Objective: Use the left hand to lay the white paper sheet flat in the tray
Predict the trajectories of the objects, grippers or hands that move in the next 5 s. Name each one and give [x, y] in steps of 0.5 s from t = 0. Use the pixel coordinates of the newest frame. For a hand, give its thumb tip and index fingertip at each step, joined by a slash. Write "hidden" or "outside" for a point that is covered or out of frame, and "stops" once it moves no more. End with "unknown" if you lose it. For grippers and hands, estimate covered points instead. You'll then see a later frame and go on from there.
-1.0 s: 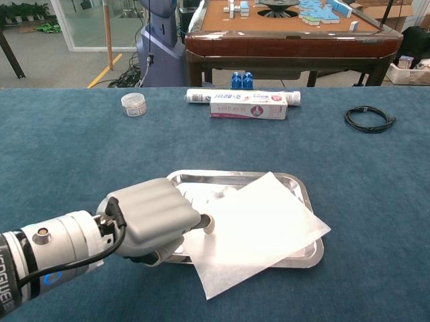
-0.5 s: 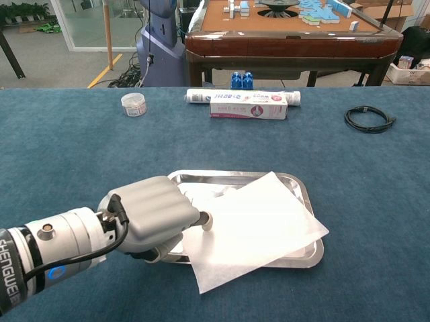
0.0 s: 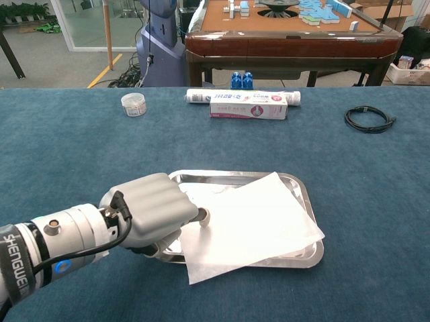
left robot hand: [182, 229]/[204, 225] [184, 224]/[205, 219] [185, 221]/[205, 216] [185, 217]/[204, 211] [185, 213]/[203, 207] [185, 210]/[203, 203] [183, 207]/[202, 199] [183, 204]/[201, 196] [183, 202]/[202, 193] [184, 200]/[202, 191] [187, 194]/[210, 181]

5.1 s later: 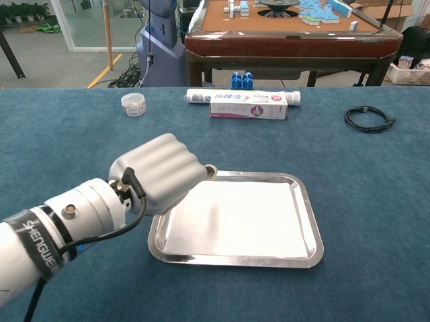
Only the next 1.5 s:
left robot hand: [188, 192]/[213, 178] [136, 146]/[170, 117] [39, 146]/[62, 117] outside

